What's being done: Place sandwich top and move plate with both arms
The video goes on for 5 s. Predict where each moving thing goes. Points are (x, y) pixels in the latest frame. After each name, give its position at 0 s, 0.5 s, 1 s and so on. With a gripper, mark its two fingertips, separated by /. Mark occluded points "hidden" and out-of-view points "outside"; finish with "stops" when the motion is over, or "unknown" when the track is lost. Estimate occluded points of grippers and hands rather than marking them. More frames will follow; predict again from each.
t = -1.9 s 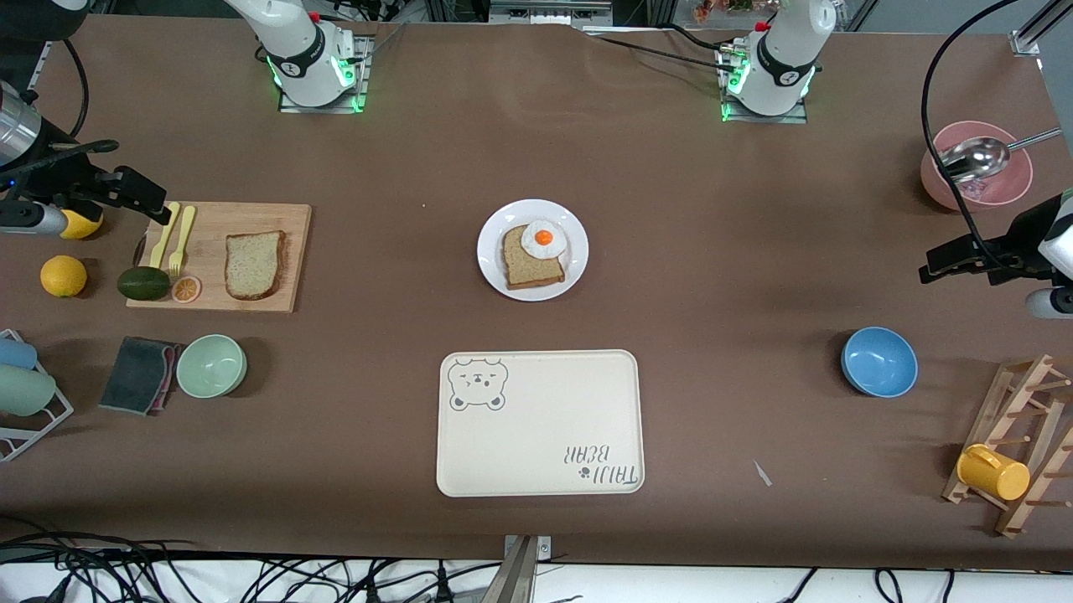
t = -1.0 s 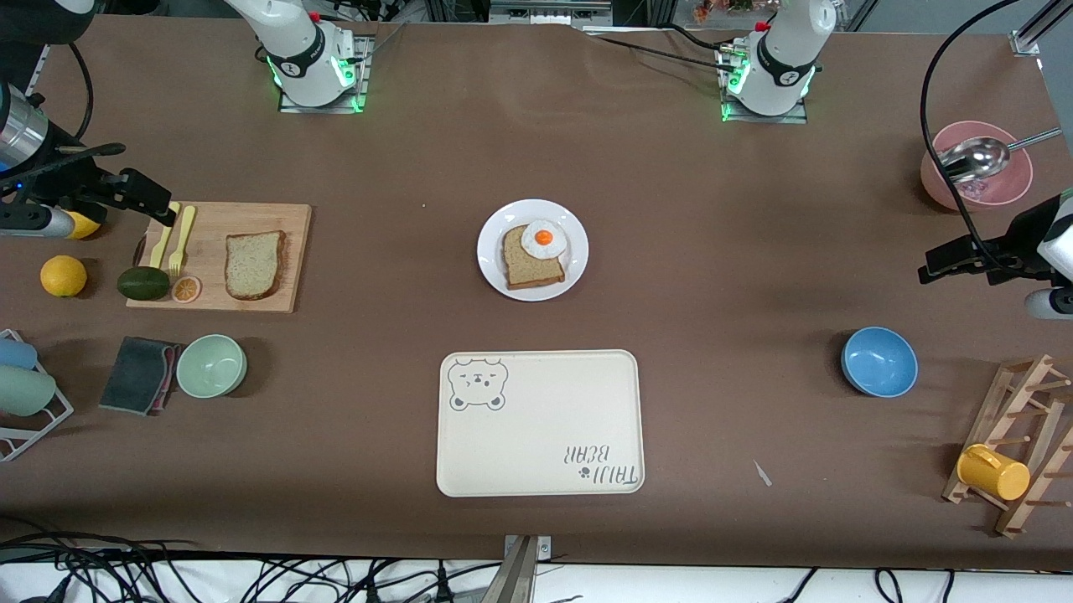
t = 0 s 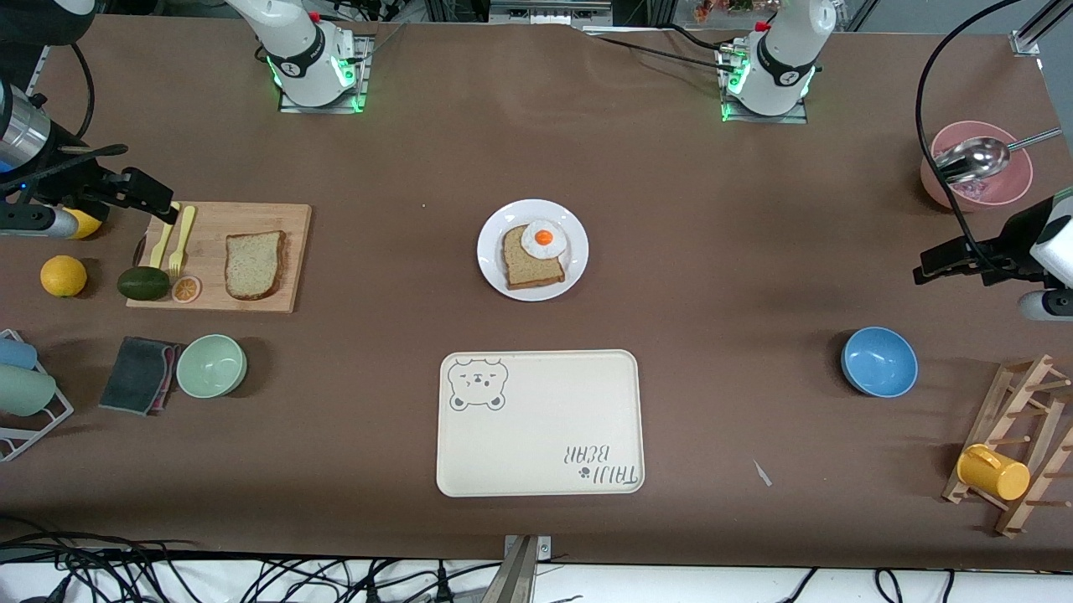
robot's right gripper: (108, 214)/(171, 218) (108, 215)/(171, 218) (115, 218)/(178, 220) (139, 236)/(201, 237) (154, 266)/(214, 267) (174, 270)/(228, 279) (211, 271)/(256, 290) (241, 274)/(279, 292) (254, 279)/(285, 293) (260, 278)/(276, 285) (260, 280)/(270, 285)

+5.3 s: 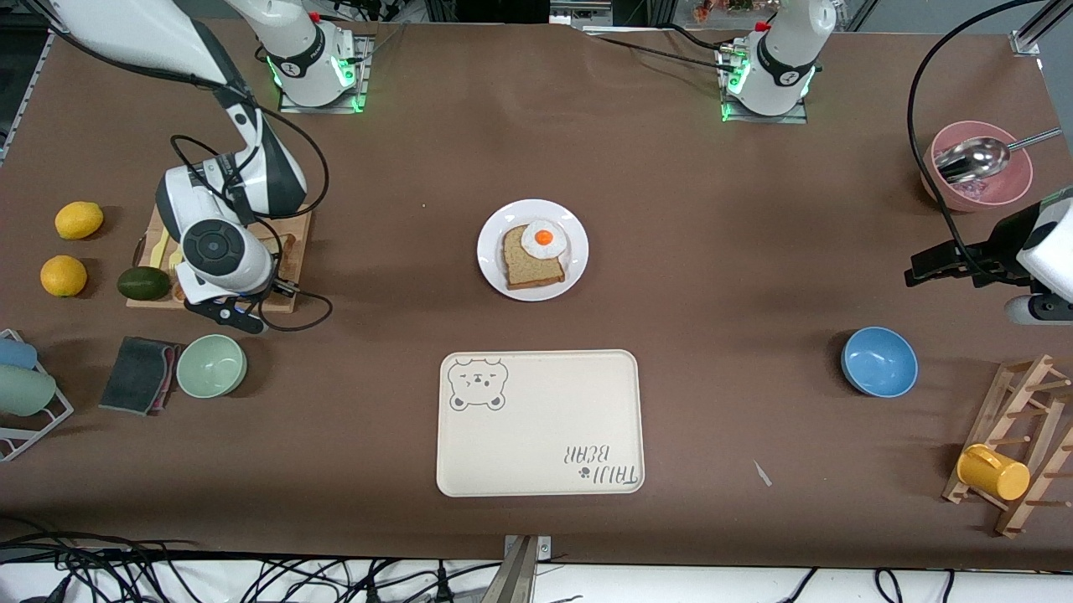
bread slice with dark crust: (255, 261) (343, 256) (431, 251) (519, 247) (526, 251) stops
robot's left gripper: (908, 279)/(971, 280) (908, 279)/(971, 280) (908, 279)/(970, 280) (908, 279)/(970, 280) (908, 279)/(970, 280) (907, 280)/(969, 281) (905, 282)/(967, 284) (899, 284)/(961, 285) (862, 293)/(915, 296) (797, 311)/(841, 314) (749, 309)/(785, 312)
robot's right gripper: (264, 281)/(269, 283) (331, 268)/(337, 269) (446, 240)/(451, 242) (523, 235)/(528, 237) (535, 247)/(540, 248) (531, 265)/(545, 269) (523, 266)/(568, 278) (444, 272)/(496, 283) (284, 306)/(343, 311) (188, 318)/(252, 322) (155, 318)/(219, 319)

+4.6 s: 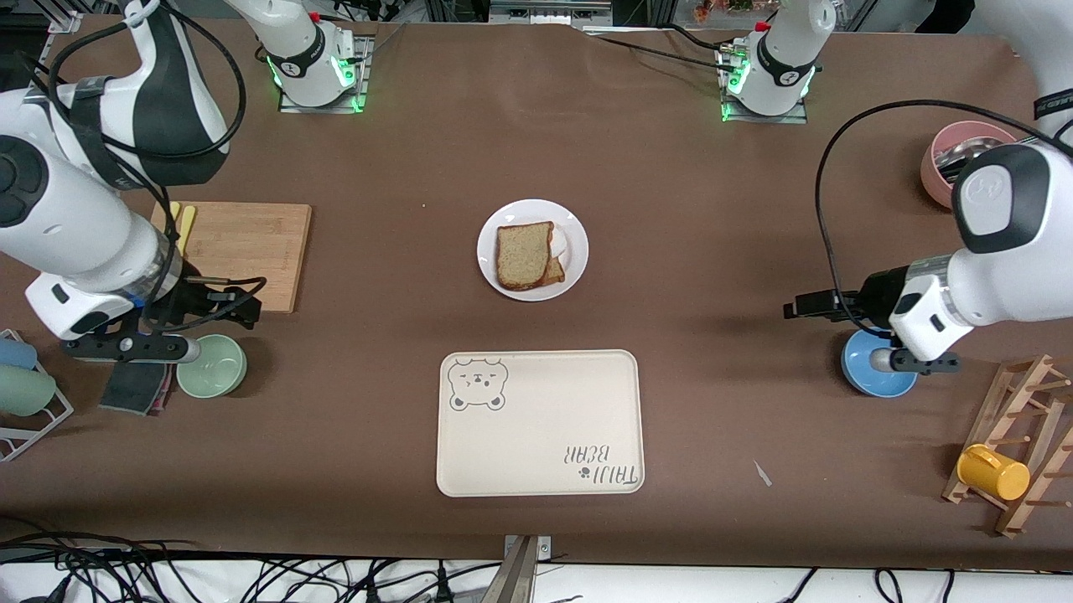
robot's left gripper: (783, 311)/(826, 315) (742, 309)/(776, 312) (719, 296)/(743, 304) (703, 274)/(716, 287) (684, 265)/(687, 279) (642, 248)/(646, 264) (591, 246)/(603, 263) (575, 243)/(590, 259) (573, 238)/(589, 254) (564, 233)/(579, 247) (565, 233)/(576, 244)
robot's right gripper: (180, 319)/(245, 322) (140, 315)/(205, 317) (72, 254)/(139, 264) (58, 237)/(120, 242) (74, 243)/(137, 246) (78, 227)/(140, 229) (74, 223)/(138, 225) (86, 226)/(148, 229) stops

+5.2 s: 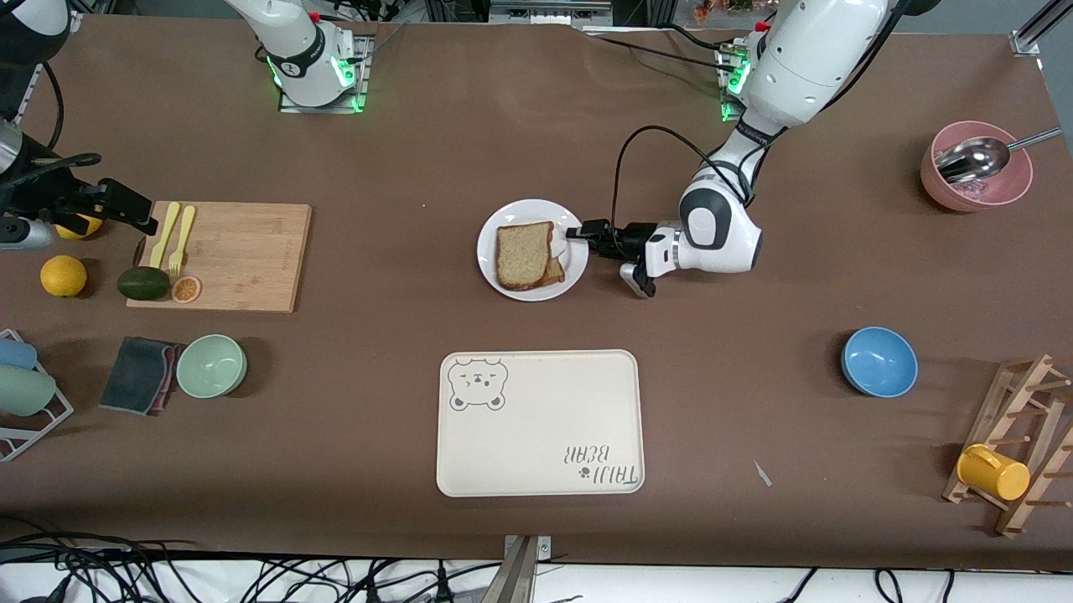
bread slice with dark crust: (523, 255) (523, 255) (523, 255) (528, 239) (531, 233) (532, 238) (535, 252) (538, 268) (539, 294) (541, 327) (546, 370)
white round plate: (533, 250) (533, 250) (533, 250) (532, 247) (533, 247) (533, 253) (537, 268) (542, 283) (544, 310) (548, 343) (554, 386)
golden bread slice: (533, 256) (533, 256) (533, 256) (530, 252) (528, 251) (530, 257) (533, 272) (538, 288) (540, 317) (544, 352) (552, 396)
robot's left gripper: (566, 233)/(576, 244) (567, 235)/(574, 242) (568, 237)/(572, 241) (571, 239)/(572, 240) (571, 240)/(572, 240) (573, 244)/(574, 245) (577, 256)/(578, 257) (582, 270)/(583, 270) (585, 289)/(586, 290) (587, 322)/(588, 322) (591, 358)/(592, 358)

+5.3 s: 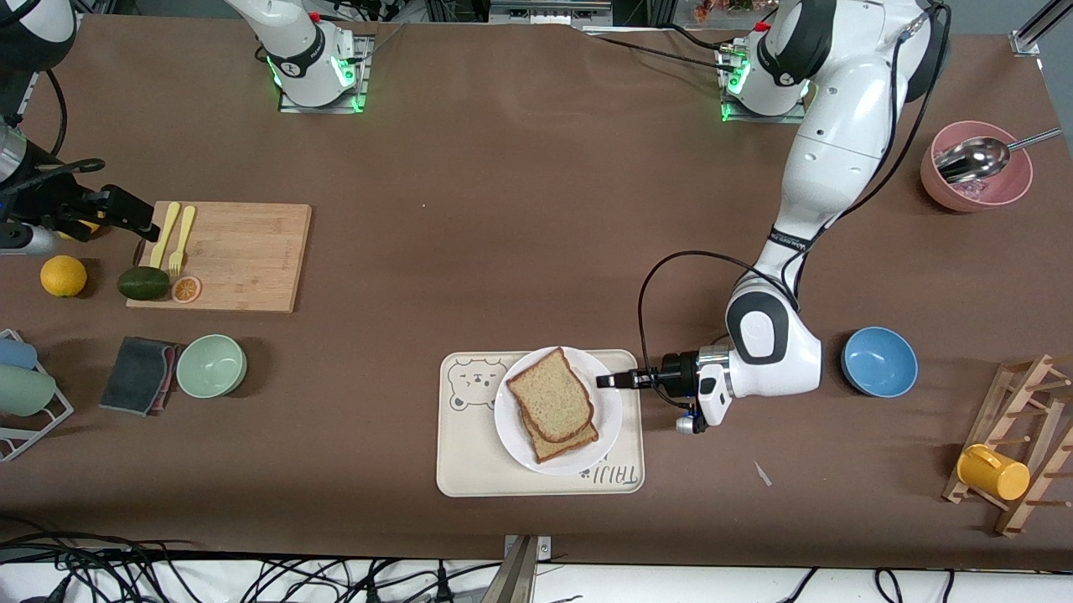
robot's left gripper: (595, 381)/(596, 380) (593, 395)/(594, 395) (589, 395)/(592, 395) (588, 398)/(598, 396) (603, 404)/(622, 402) (614, 403)/(637, 401) (640, 396)/(675, 400) (695, 381)/(742, 390) (760, 365)/(817, 374) (833, 317)/(900, 322) (869, 282)/(940, 284)

